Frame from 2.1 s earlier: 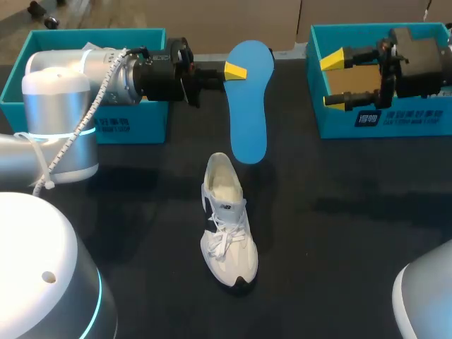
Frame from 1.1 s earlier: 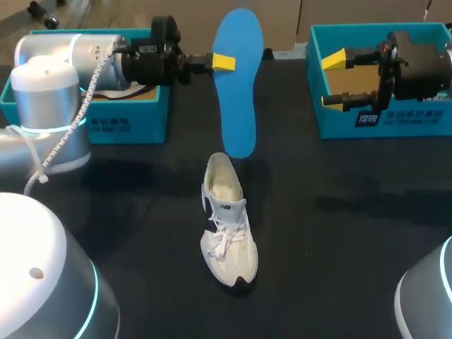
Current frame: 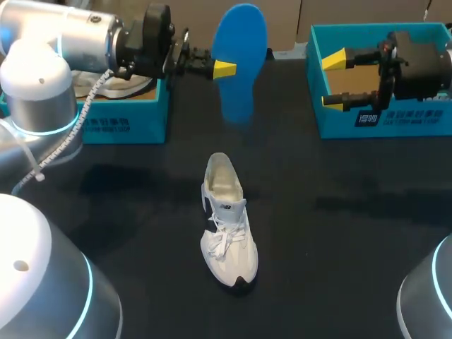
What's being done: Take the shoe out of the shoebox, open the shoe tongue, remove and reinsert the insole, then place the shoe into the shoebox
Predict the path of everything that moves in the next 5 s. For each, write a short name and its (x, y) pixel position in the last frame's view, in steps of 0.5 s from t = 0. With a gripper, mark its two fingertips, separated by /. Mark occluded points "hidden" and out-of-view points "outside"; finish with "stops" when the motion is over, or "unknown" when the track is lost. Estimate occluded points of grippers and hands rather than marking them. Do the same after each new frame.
black and blue insole: (239, 58) (237, 61) (237, 71) (237, 77) (237, 84) (242, 86) (255, 81) (272, 78) (282, 77) (287, 75) (289, 76)
robot's left gripper: (236, 66)/(235, 68) (234, 67)/(233, 70) (235, 71)/(235, 74) (236, 75)/(236, 78) (234, 86)/(234, 89) (236, 87)/(236, 89) (248, 82)/(248, 84) (269, 78)/(268, 80) (279, 76)/(278, 78) (283, 74)/(283, 76) (286, 73)/(285, 76)
robot's right gripper: (322, 68)/(322, 100) (322, 68)/(322, 100) (322, 68)/(322, 100) (322, 68)/(322, 100) (322, 68)/(322, 100) (322, 68)/(322, 100) (309, 69)/(311, 102) (299, 64)/(301, 98) (293, 72)/(294, 89) (288, 78)/(289, 90) (289, 84)/(289, 86)

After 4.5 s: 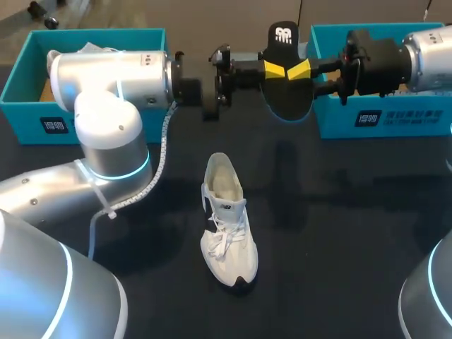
black and blue insole: (287, 75) (289, 76) (291, 76) (293, 75) (295, 70) (296, 69) (296, 69) (293, 63) (288, 64) (284, 66) (272, 75)
robot's left gripper: (283, 74)/(283, 76) (286, 73)/(285, 76) (279, 66)/(277, 83) (249, 62)/(243, 96) (219, 78)/(211, 117) (220, 76)/(210, 115) (220, 76)/(210, 116) (213, 81)/(203, 122) (208, 90)/(197, 130) (206, 102)/(192, 141) (196, 124)/(183, 160)
robot's right gripper: (288, 78)/(289, 90) (289, 84)/(289, 86) (291, 83)/(291, 85) (295, 83)/(295, 84) (297, 78)/(297, 79) (297, 77)/(297, 78) (297, 76)/(297, 78) (296, 77)/(296, 78) (288, 82)/(288, 82) (289, 88)/(289, 88) (272, 106)/(272, 105)

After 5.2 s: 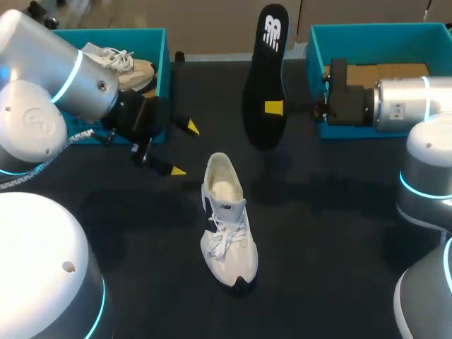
black and blue insole: (266, 81) (263, 83) (248, 99) (237, 105) (225, 113) (218, 123) (217, 135) (219, 149) (222, 161) stops
robot's left gripper: (195, 136)/(183, 171) (194, 152)/(185, 185) (194, 164)/(187, 196) (196, 164)/(191, 196) (191, 166)/(186, 197) (190, 165)/(186, 197) (191, 167)/(185, 199) (191, 167)/(186, 199) (192, 167)/(187, 198) (195, 167)/(190, 198) (197, 169)/(191, 199)
robot's right gripper: (266, 108)/(266, 107) (263, 111)/(263, 110) (249, 125)/(249, 124) (243, 129)/(243, 128) (225, 133)/(225, 133) (219, 146)/(219, 145) (220, 156)/(220, 156) (221, 170)/(221, 170) (224, 184)/(224, 183) (224, 184)/(224, 184) (221, 179)/(221, 176)

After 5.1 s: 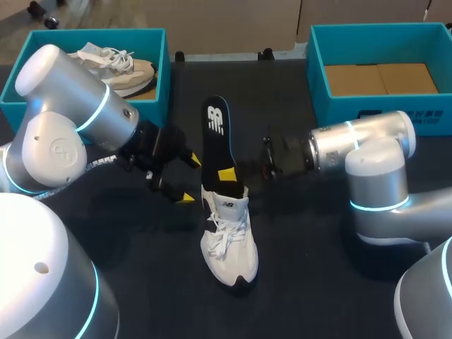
black and blue insole: (221, 162) (221, 162) (222, 173) (223, 180) (224, 185) (225, 189) (225, 196) (226, 202) (228, 211) stops
robot's right gripper: (220, 176)/(220, 173) (215, 167)/(214, 166) (217, 179)/(217, 178) (216, 186)/(216, 186) (213, 171)/(213, 169) (215, 179)/(215, 179) (213, 192)/(213, 192) (215, 178)/(215, 177) (219, 190)/(219, 190) (215, 190)/(215, 190) (214, 178)/(214, 176)

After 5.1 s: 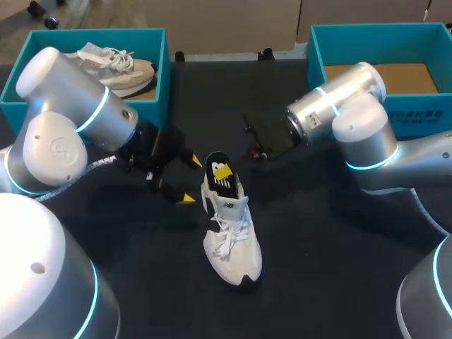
robot's right gripper: (215, 177)/(215, 177) (216, 186)/(216, 186) (214, 185)/(215, 184) (214, 176)/(216, 174) (217, 171)/(217, 171) (218, 176)/(219, 176) (223, 181)/(225, 179) (225, 189)/(227, 188) (224, 193)/(224, 193) (226, 194)/(226, 194) (222, 202)/(222, 202)

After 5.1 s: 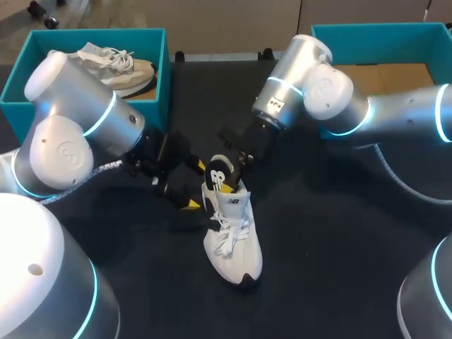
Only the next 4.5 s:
robot's left gripper: (204, 176)/(197, 206) (205, 175)/(198, 205) (202, 174)/(196, 205) (204, 173)/(198, 203) (203, 175)/(197, 206) (203, 175)/(196, 205) (203, 172)/(196, 202) (183, 157)/(177, 189) (163, 139)/(154, 170) (150, 131)/(138, 162)
robot's right gripper: (222, 201)/(222, 202) (223, 189)/(224, 188) (223, 191)/(224, 191) (225, 192)/(226, 192) (221, 180)/(224, 179) (220, 158)/(223, 155) (221, 143)/(223, 139) (232, 145)/(232, 145) (239, 155)/(239, 155) (237, 152)/(237, 152)

